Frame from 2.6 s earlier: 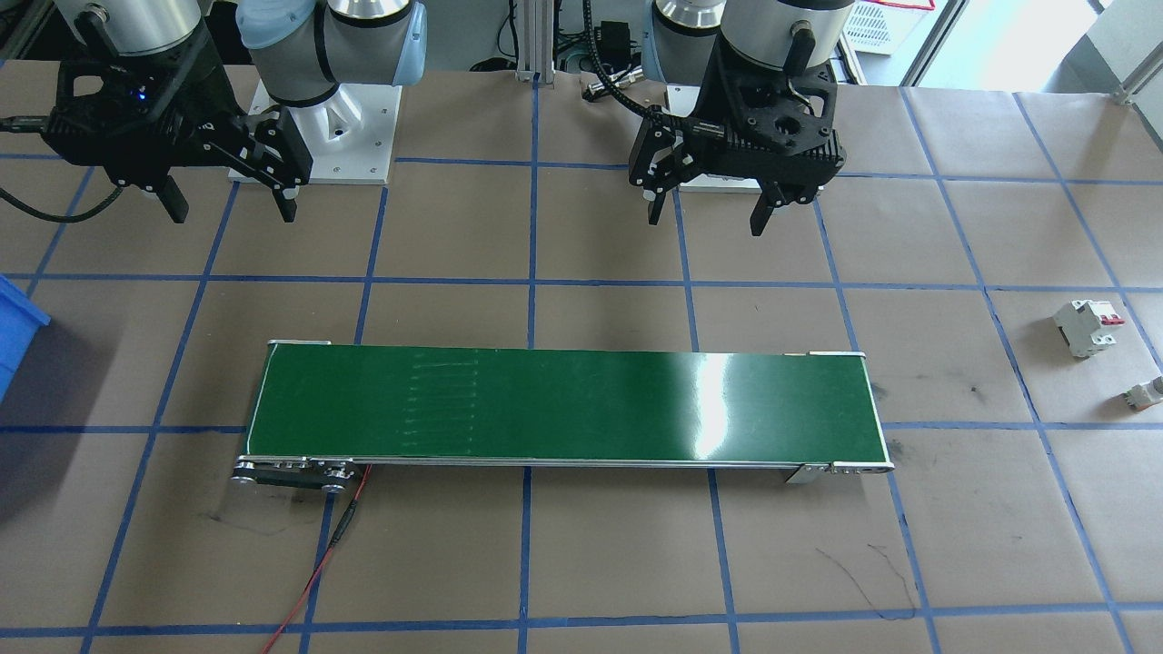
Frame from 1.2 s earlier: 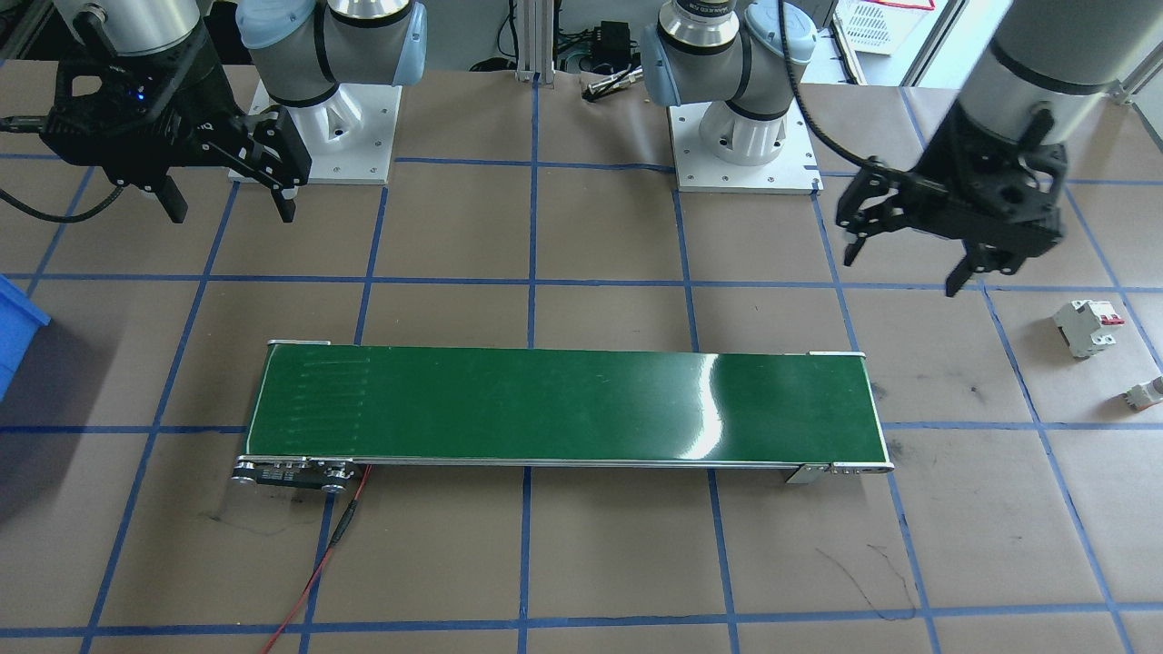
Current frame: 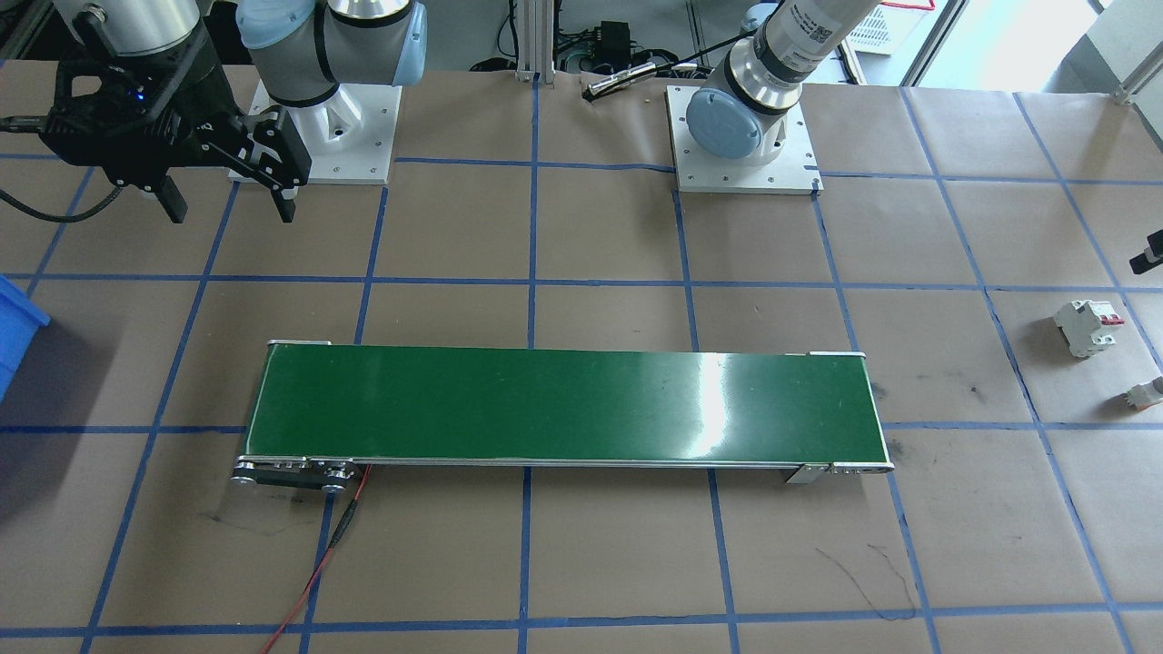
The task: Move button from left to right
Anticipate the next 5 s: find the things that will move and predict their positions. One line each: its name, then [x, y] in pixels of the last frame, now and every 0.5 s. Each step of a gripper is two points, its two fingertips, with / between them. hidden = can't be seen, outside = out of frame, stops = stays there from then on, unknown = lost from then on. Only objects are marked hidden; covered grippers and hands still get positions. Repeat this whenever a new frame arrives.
green push button with white base: [1143, 394] [1143, 394] [1143, 394] [1143, 394] [1143, 394] [1143, 394] [1143, 394] [1145, 395] [1146, 396] [1097, 388] [1014, 376]
right gripper: [1134, 273]/[1161, 305] outside outside outside outside [1141, 389]/[1150, 401] [1140, 389]/[1149, 401] [1143, 388]/[1152, 401] [1146, 387]/[1155, 400] [1098, 379]/[1106, 393] [1017, 367]/[1025, 382]

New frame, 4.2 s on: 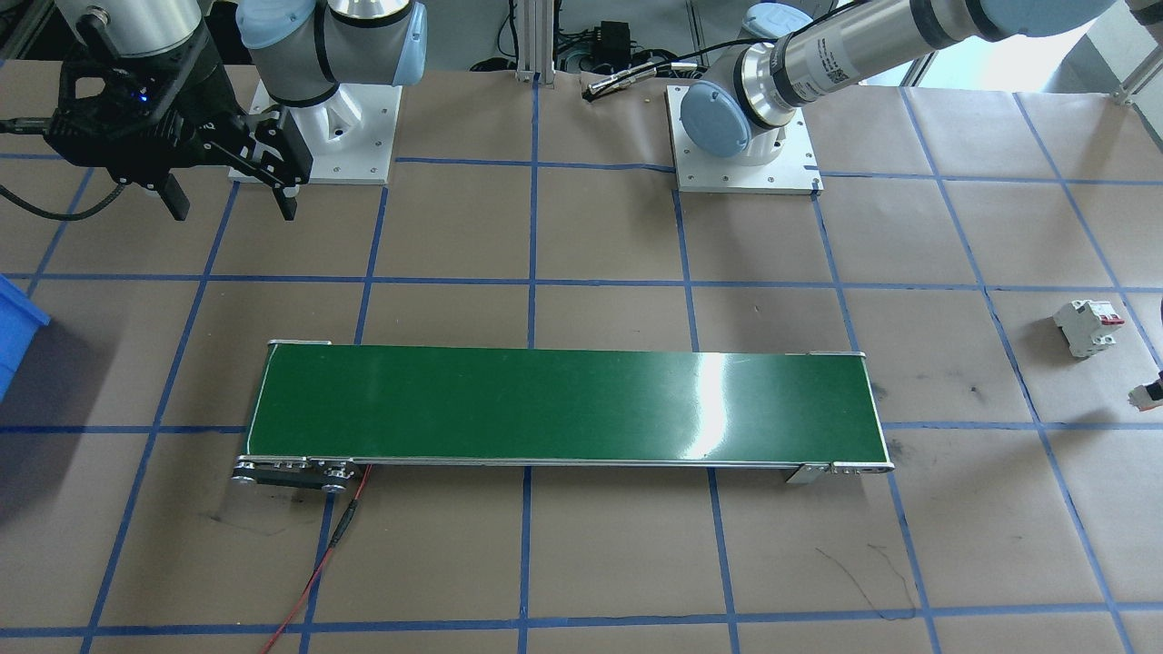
green push button with white base: [1147, 396] [1064, 383] [982, 371] [906, 365] [846, 375] [790, 385] [789, 387] [762, 388] [731, 389] [695, 389] [653, 388]
left gripper: [182, 218]/[291, 218] [181, 219]/[290, 218] [180, 219]/[289, 218] [180, 220]/[289, 218] [180, 220]/[289, 218] [180, 220]/[289, 218] [180, 220]/[289, 218] [180, 220]/[289, 218] [184, 231]/[292, 229] [207, 270]/[307, 260] [247, 321]/[332, 293]
right gripper: [1147, 387]/[1156, 400] [1066, 374]/[1074, 389] [985, 362]/[992, 378] [910, 355]/[917, 373] [850, 365]/[856, 383] [794, 374]/[799, 393] [793, 377]/[798, 396] [822, 392]/[831, 407] [845, 403]/[858, 416] [833, 377]/[857, 386] [800, 304]/[856, 303]

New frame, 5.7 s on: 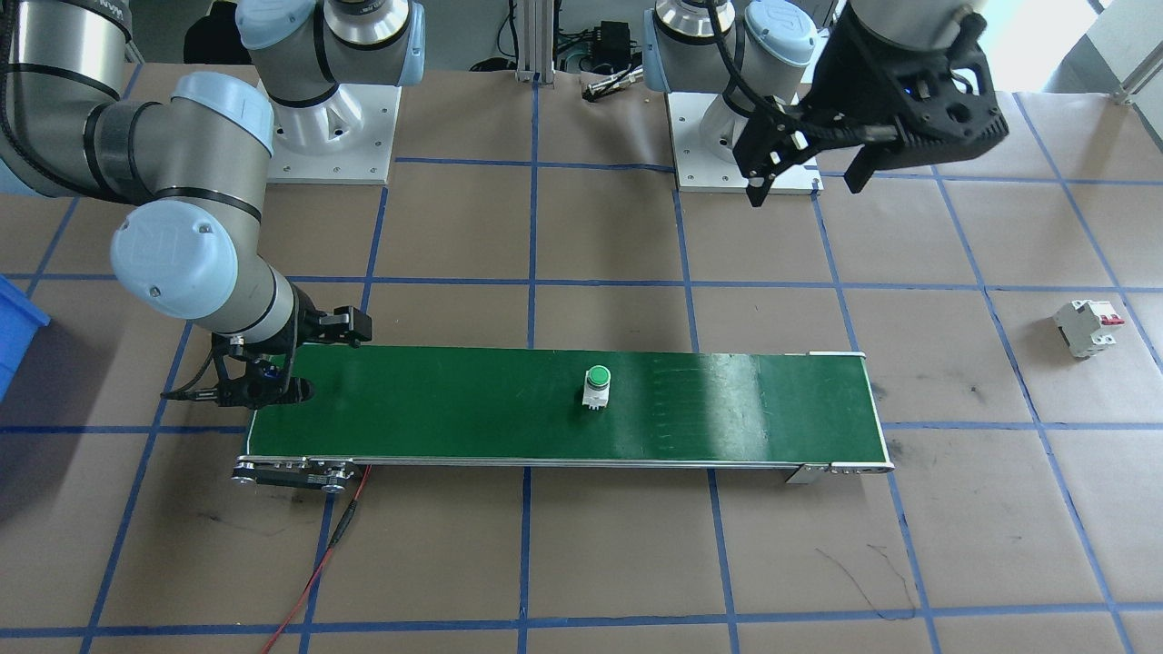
green push button with white base: [596, 387] [553, 386] [511, 385] [473, 385] [435, 385] [395, 385] [355, 385] hidden hidden hidden hidden
left gripper: [302, 389]/[365, 336] [295, 407]/[362, 359] [302, 416]/[367, 376] [344, 403]/[392, 374] [385, 389]/[418, 373] [383, 386]/[408, 375] [346, 390]/[372, 380] outside outside outside outside
right gripper: [756, 205]/[854, 191] [757, 192]/[866, 184] [753, 181]/[868, 181] [734, 179]/[848, 184] [715, 177]/[827, 187] [706, 177]/[817, 189] stops

